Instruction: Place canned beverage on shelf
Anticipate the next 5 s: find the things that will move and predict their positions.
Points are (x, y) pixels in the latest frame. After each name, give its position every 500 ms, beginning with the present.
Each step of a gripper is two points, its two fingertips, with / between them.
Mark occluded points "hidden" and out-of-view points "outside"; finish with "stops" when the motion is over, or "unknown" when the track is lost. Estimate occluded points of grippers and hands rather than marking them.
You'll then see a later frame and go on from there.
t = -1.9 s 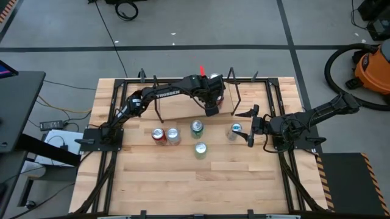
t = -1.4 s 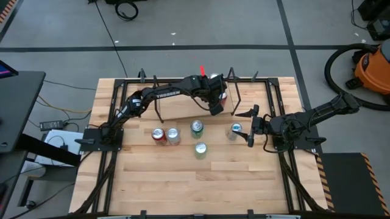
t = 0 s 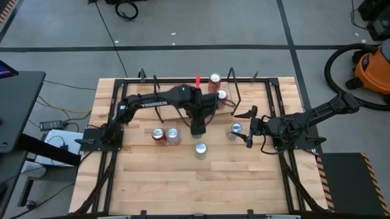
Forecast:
robot's left gripper: (199, 114)/(200, 123) (201, 116)/(202, 129) (210, 118)/(210, 131) (212, 121)/(211, 132) (212, 124)/(211, 133) (207, 122)/(207, 131) (201, 122)/(201, 132) (201, 119)/(202, 133) (197, 121)/(197, 134) stops

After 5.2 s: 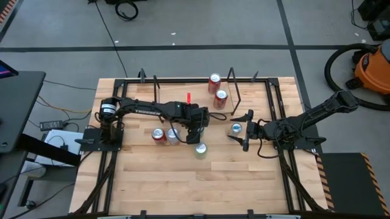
dark green soda can: (197, 130) (197, 129) (196, 128) (194, 125) (194, 110) (196, 97) (195, 91) stops
robot's left gripper: (199, 121)/(199, 134) (197, 121)/(197, 133) (197, 120)/(197, 133) (194, 116)/(195, 129) (192, 99)/(195, 111) (193, 87)/(197, 98) (192, 79)/(196, 90) (192, 78)/(196, 88) (193, 76)/(197, 86) (193, 79)/(196, 89) (194, 80)/(197, 90)

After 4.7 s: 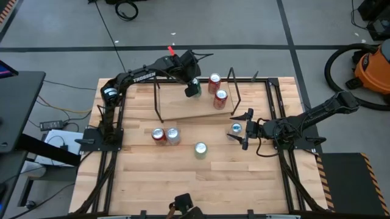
robot's left gripper: (193, 78)/(196, 88) (194, 79)/(198, 91) (194, 80)/(198, 92) (193, 79)/(198, 92) (196, 72)/(201, 86) (185, 79)/(189, 93) (183, 77)/(188, 91) (175, 84)/(181, 98) (183, 82)/(189, 94) (186, 83)/(191, 93) (188, 83)/(192, 91)

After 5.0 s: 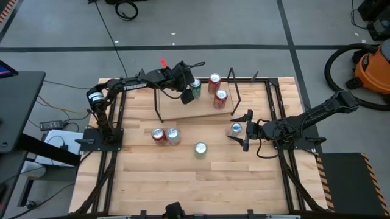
silver soda can: (174, 136) (174, 136) (174, 136) (174, 136) (174, 136) (174, 136) (174, 136) (181, 132) (190, 123) (195, 111) (200, 102)
robot's left gripper: (188, 83)/(192, 91) (190, 84)/(193, 91) (185, 91)/(187, 97) (188, 121)/(188, 130) (178, 123)/(180, 137) (172, 128)/(174, 141) (172, 129)/(174, 142) (174, 130)/(175, 142) (188, 114)/(189, 127) (194, 96)/(196, 108) (196, 93)/(198, 105)

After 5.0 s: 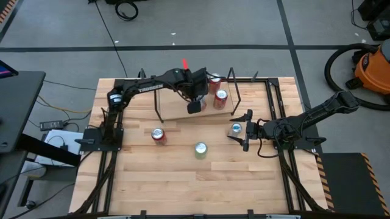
robot's left gripper: (196, 93)/(198, 105) (197, 94)/(198, 106) (198, 93)/(199, 107) (197, 94)/(197, 107) (196, 91)/(195, 105) (197, 93)/(197, 108) (200, 130)/(200, 145) (206, 137)/(205, 153) (209, 138)/(208, 154) stops

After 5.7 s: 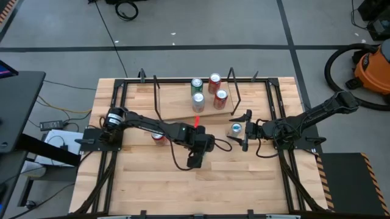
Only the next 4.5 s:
pale green soda can: (200, 150) (195, 144) hidden hidden hidden (180, 99) (179, 85) (182, 86) (182, 87) (179, 90)
robot's left gripper: (203, 143)/(202, 158) (198, 142)/(196, 155) (194, 136)/(190, 150) (193, 131)/(185, 142) (187, 115)/(181, 127) (178, 89)/(182, 101) (174, 76)/(181, 84) (178, 78)/(183, 87) (181, 78)/(183, 89) (180, 82)/(180, 93)

